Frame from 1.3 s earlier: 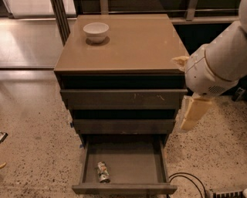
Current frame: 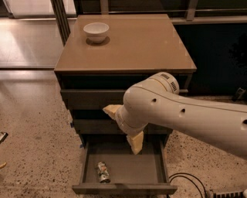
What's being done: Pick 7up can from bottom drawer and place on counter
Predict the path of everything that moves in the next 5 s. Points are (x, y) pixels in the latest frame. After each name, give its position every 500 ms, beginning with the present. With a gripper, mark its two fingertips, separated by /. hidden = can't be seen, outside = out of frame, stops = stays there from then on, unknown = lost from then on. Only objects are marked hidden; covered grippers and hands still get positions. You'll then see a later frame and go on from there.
robot gripper: (103, 109)/(135, 154) (106, 111)/(140, 152) (107, 124)/(142, 156) (105, 141)/(140, 164) (102, 148)/(133, 170) (98, 151)/(127, 172) (96, 153)/(124, 172) (94, 155)/(122, 172) (91, 158)/(120, 171) (89, 161)/(118, 170) (88, 164)/(117, 171)

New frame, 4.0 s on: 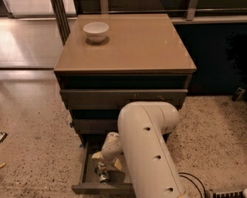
7up can: (103, 172) (103, 172) (103, 172) (103, 172) (103, 172) (104, 173) (105, 173) (107, 172) (111, 170) (115, 167) (120, 163)
robot gripper: (91, 158)/(120, 171) (89, 161)/(118, 170) (88, 164)/(117, 171) (88, 167)/(116, 172) (91, 170)/(115, 171) (94, 170)/(114, 171) (98, 171)/(113, 172) (102, 170)/(113, 171) (106, 167)/(118, 168) (110, 163)/(123, 165) (113, 158)/(128, 160)

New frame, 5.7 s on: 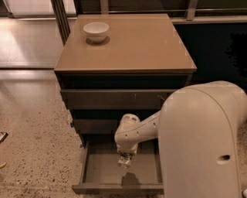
7up can: (126, 157) (130, 151) (134, 146) (137, 144) (146, 136) (155, 112) (156, 88) (150, 69) (144, 60) (138, 50) (136, 47)
robot gripper: (118, 152)/(135, 154) (122, 146)/(140, 149) (126, 139)/(145, 144) (128, 137)/(148, 142) (136, 128)/(157, 134) (145, 104)/(167, 109) (144, 80)/(169, 84) (139, 61)/(164, 64) (133, 53)/(157, 55) (128, 44)/(150, 46) (126, 41)/(147, 43)

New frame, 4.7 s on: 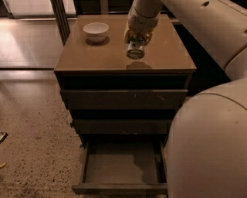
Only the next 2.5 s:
7up can: (136, 47) (136, 48) (135, 49) (134, 52) (133, 54) (131, 55)
robot gripper: (126, 41)/(147, 43) (126, 42)/(147, 44) (126, 44)/(146, 46) (125, 47)/(145, 49) (124, 49)/(143, 51) (123, 50)/(141, 53)

